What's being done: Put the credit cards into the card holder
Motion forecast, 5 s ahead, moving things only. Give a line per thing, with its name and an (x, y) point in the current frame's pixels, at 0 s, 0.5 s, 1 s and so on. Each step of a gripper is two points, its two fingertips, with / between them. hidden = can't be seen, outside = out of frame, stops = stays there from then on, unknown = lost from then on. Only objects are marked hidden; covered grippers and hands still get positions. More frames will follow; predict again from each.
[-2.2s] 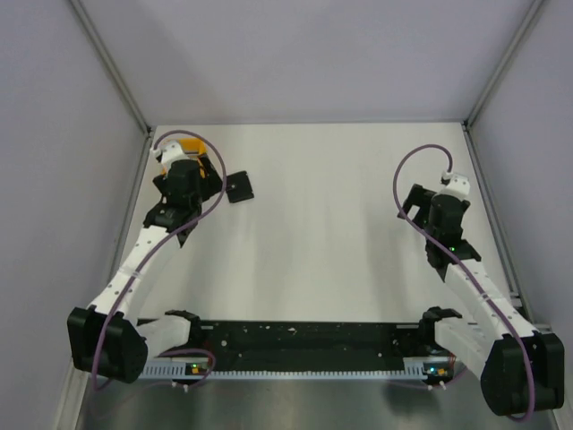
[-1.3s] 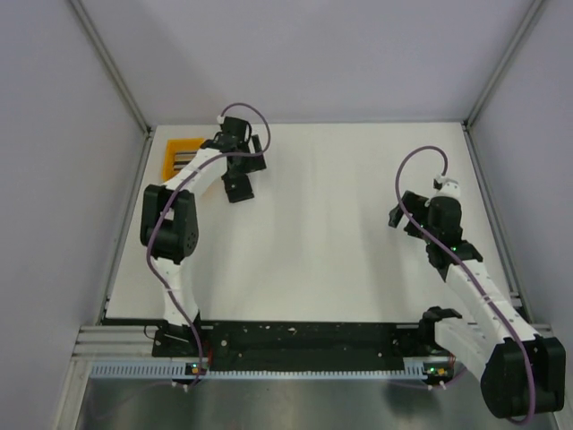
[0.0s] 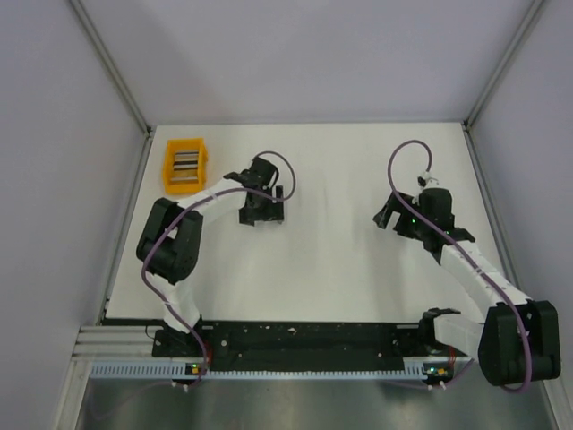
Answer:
black card holder: (260, 207) (239, 189) (241, 190) (258, 222) (276, 256) stops
yellow bin with cards: (184, 166) (184, 166) (184, 166) (184, 166) (184, 166) (184, 166) (184, 166) (184, 166) (187, 166) (218, 171) (265, 181)
robot's left gripper: (254, 223)/(279, 221) (222, 179)/(248, 172) (226, 189)/(250, 185) (246, 221)/(265, 222) (248, 195)/(276, 194) (196, 147)/(224, 140) (187, 145)/(215, 140) (189, 154)/(213, 149) (199, 166)/(209, 163) (214, 171)/(217, 170) (282, 186)/(286, 186)
robot's right gripper: (375, 218)/(400, 226) (369, 220)/(394, 227) (366, 222)/(390, 230) (365, 222)/(388, 230) (365, 224)/(388, 232) (365, 226)/(389, 233) (365, 225)/(389, 232) (365, 225)/(389, 233) (365, 225)/(389, 232) (365, 225)/(389, 232) (376, 226)/(402, 235)

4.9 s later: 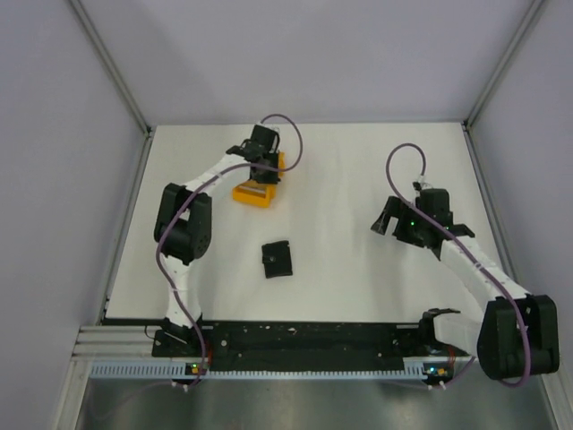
yellow bin with cards: (260, 178) (306, 200) (320, 213) stops
robot's left gripper: (273, 183)/(276, 183) (324, 209)/(327, 210) (332, 221)/(339, 223) (327, 221)/(346, 225) (266, 207)/(292, 207) (263, 235)/(286, 235) (267, 237)/(288, 236) (259, 252)/(279, 249) (260, 272)/(280, 268) (247, 266)/(274, 262) (256, 253)/(278, 250)
robot's right gripper: (373, 227)/(399, 236) (396, 223)/(423, 236) (395, 225)/(422, 239) (383, 228)/(408, 240) (332, 261)/(354, 266) (284, 282)/(304, 284) (266, 277)/(284, 279) (271, 273)/(291, 277) (282, 258)/(303, 263) (292, 255)/(311, 260) (294, 264)/(305, 269)

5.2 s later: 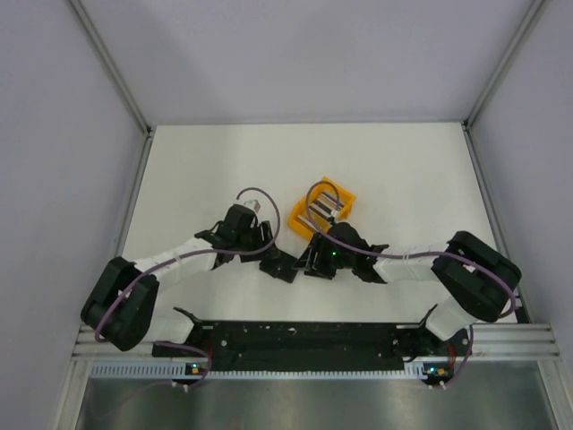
black card holder: (280, 265) (284, 266) (288, 265) (288, 266) (287, 266) (289, 268) (292, 268) (289, 271) (285, 275) (283, 276) (280, 279)
robot's left gripper: (263, 256)/(279, 254) (271, 270)/(279, 268) (261, 280)/(277, 275) (259, 262)/(281, 260) (266, 261)/(281, 260) (270, 261)/(279, 260) stops
robot's right gripper: (293, 267)/(303, 271) (298, 260)/(303, 262) (304, 258)/(316, 258) (293, 261)/(300, 261) (287, 266)/(293, 267) (285, 271)/(293, 272) (288, 270)/(296, 272) (287, 275)/(290, 276) (283, 279)/(284, 279) (282, 279)/(282, 279) (277, 279)/(277, 279)

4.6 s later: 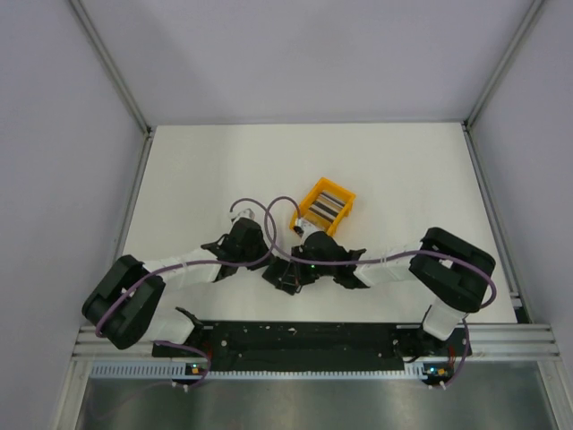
black card holder: (283, 276) (279, 280) (275, 286) (285, 287) (290, 289) (290, 289) (286, 290) (283, 287) (283, 285) stops
robot's left gripper: (274, 261)/(275, 260) (275, 261)/(276, 261) (275, 265)/(279, 263) (271, 275)/(278, 273) (277, 273)/(278, 273) (273, 279)/(273, 279) (271, 278)/(271, 278) (261, 273)/(268, 271) (279, 275)/(280, 274) (283, 276)/(283, 276) (287, 274)/(287, 274)
robot's right gripper: (282, 279)/(282, 279) (274, 281)/(274, 281) (275, 288)/(275, 288) (292, 290)/(292, 290) (292, 292)/(292, 292) (288, 291)/(291, 290) (286, 291)/(286, 291) (285, 287)/(285, 287) stops

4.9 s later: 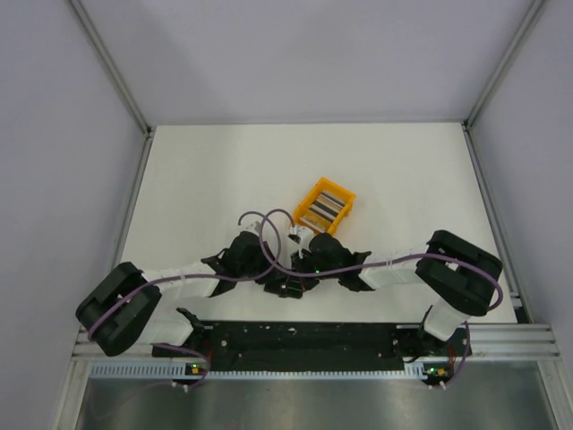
black card holder: (285, 283) (285, 282) (282, 283) (277, 285) (274, 285) (275, 281) (276, 278) (277, 275) stops
yellow bin with cards: (322, 211) (322, 211) (322, 211) (322, 211) (322, 211) (322, 211) (322, 211) (322, 211) (322, 211) (325, 213) (345, 227)
robot's left gripper: (287, 274)/(287, 274) (291, 273)/(291, 273) (290, 272)/(292, 271) (274, 267)/(285, 263) (255, 257)/(272, 252) (266, 261)/(277, 258) (264, 270)/(271, 267) (254, 276)/(264, 272) (248, 267)/(263, 261) (246, 268)/(265, 260) (249, 262)/(271, 254)
robot's right gripper: (285, 284)/(285, 284) (282, 284)/(282, 284) (277, 302)/(281, 295) (293, 304)/(299, 299) (281, 310)/(287, 307) (279, 302)/(287, 299) (284, 272)/(294, 271) (286, 248)/(299, 244) (339, 189)/(362, 193) (346, 202)/(369, 206) (371, 232)/(395, 238)

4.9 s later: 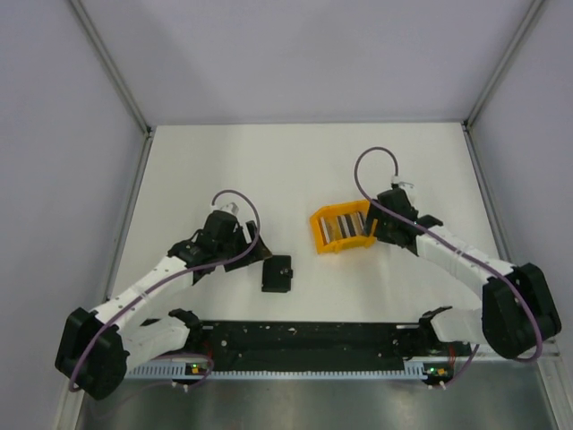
robot's left gripper: (248, 262)/(270, 254) (253, 261)/(275, 254) (255, 261)/(277, 255) (257, 263)/(279, 257) stops
robot's right gripper: (368, 229)/(392, 235) (378, 233)/(405, 237) (377, 228)/(390, 228) (375, 215)/(377, 214) (375, 214)/(383, 211) (354, 204)/(371, 200) (328, 236)/(341, 233) (325, 242)/(337, 240) (325, 243)/(332, 242) stops

